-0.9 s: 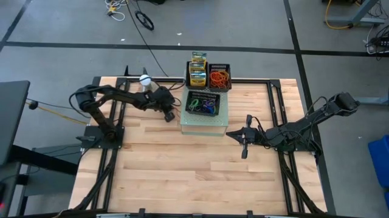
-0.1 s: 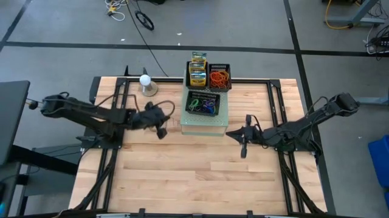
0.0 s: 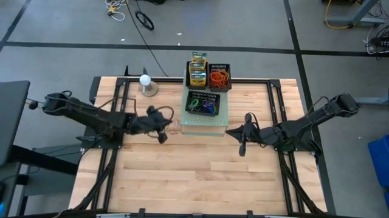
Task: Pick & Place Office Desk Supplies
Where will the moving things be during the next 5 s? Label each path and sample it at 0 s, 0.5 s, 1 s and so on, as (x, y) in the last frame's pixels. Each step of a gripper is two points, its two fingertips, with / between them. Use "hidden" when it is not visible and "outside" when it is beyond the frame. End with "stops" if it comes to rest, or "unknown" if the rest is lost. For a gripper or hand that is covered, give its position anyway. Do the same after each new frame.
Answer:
orange rubber band: (174, 128) (179, 150) (193, 153) (195, 149) (200, 142) (210, 111) (217, 78) stops
robot's left gripper: (171, 120)/(171, 120) (180, 141)/(180, 141) (191, 147)/(191, 147) (196, 147)/(196, 147) (190, 135)/(191, 139) (162, 111)/(163, 115) (159, 106)/(160, 106) (155, 105)/(155, 105) (152, 108)/(152, 109) stops
robot's right gripper: (226, 132)/(226, 132) (216, 145)/(217, 141) (201, 159)/(204, 151) (190, 153)/(194, 144) (194, 144)/(194, 144) (212, 103)/(212, 103) (218, 63)/(218, 63) (216, 69)/(221, 67) (221, 86)/(223, 82) (231, 115)/(231, 115) (244, 116)/(244, 116)

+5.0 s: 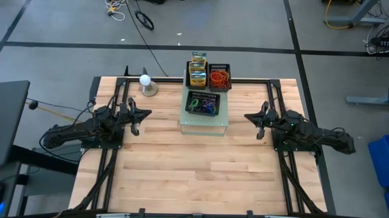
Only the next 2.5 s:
robot's right gripper: (244, 116)/(244, 116) (246, 107)/(246, 107) stops

